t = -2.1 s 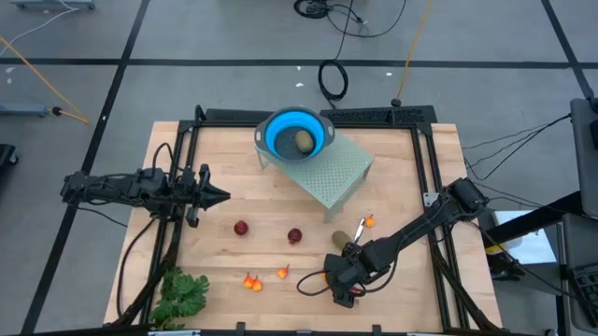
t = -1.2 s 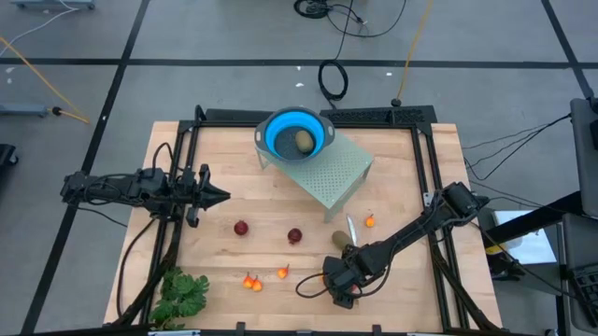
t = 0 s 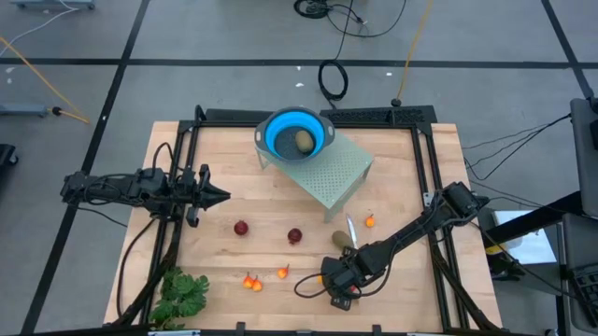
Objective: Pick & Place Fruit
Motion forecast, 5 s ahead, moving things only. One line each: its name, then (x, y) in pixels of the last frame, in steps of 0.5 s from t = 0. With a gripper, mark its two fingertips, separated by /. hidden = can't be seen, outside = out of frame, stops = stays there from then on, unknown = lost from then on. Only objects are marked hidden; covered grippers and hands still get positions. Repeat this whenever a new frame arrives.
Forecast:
red-orange mango: (334, 283) (322, 277) (309, 258) (307, 236) (306, 238) (302, 229) (303, 234) (330, 254) (337, 253) (315, 224) (310, 167)
robot's right gripper: (335, 291)/(339, 277) (322, 292)/(326, 277) (307, 268)/(307, 251) (304, 247)/(304, 228) (305, 244)/(302, 226) (302, 231)/(299, 214) (296, 243)/(293, 222) (328, 263)/(315, 241) (359, 283)/(337, 264) (314, 236)/(308, 216) (304, 175)/(309, 158)

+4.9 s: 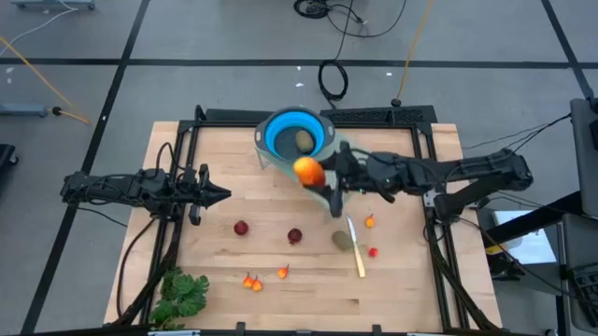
red-orange mango: (309, 173) (314, 132) (298, 115) (286, 118) (285, 122) (286, 121) (285, 121) (284, 123) (284, 126) (286, 134) (288, 142)
robot's left gripper: (232, 194)/(232, 195) (232, 191)/(232, 193) (232, 188)/(232, 190) (231, 184)/(231, 186) stops
robot's right gripper: (304, 181)/(309, 164) (307, 142)/(314, 127) (291, 124)/(298, 112) (279, 129)/(286, 117) (280, 133)/(287, 121) (280, 131)/(288, 122) (279, 132)/(288, 124) (278, 134)/(287, 126) (277, 134)/(287, 125) (277, 134)/(287, 124) (276, 142)/(282, 131)

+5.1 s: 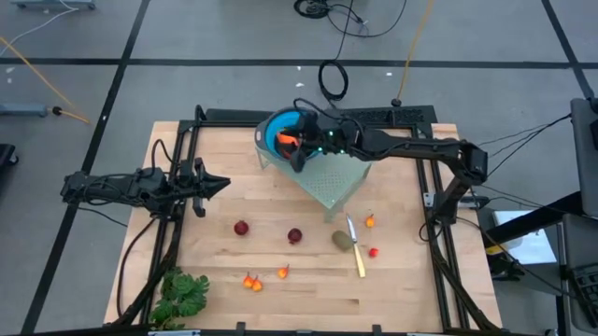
robot's right gripper: (277, 144)/(281, 134) (281, 161)/(281, 161) (316, 171)/(316, 171) (348, 197)/(348, 197) (356, 227)/(356, 227) (357, 227)/(357, 226) (355, 223)/(355, 223) (348, 240)/(348, 240) (344, 252)/(344, 252) (346, 250)/(346, 250) (348, 246)/(349, 241)

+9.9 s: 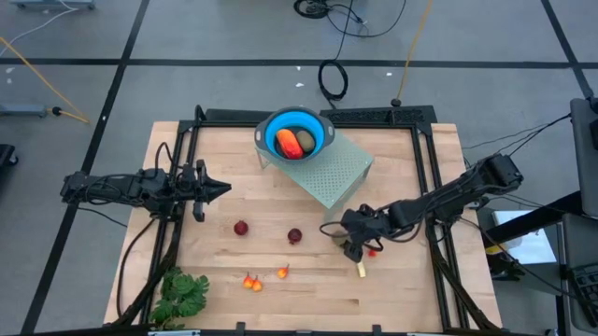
brown kiwi: (343, 241) (343, 241) (343, 241) (341, 245) (333, 250) (319, 241) (318, 235) (328, 236) (320, 228) (313, 214) (314, 203)
robot's right gripper: (340, 246)/(347, 229) (337, 247)/(344, 230) (338, 248)/(345, 232) (340, 248)/(344, 238) (330, 260)/(332, 251) (315, 250)/(313, 241) (317, 244)/(310, 234) (330, 247)/(319, 233) (318, 237)/(311, 222) (307, 222)/(307, 206) (308, 209)/(311, 194)

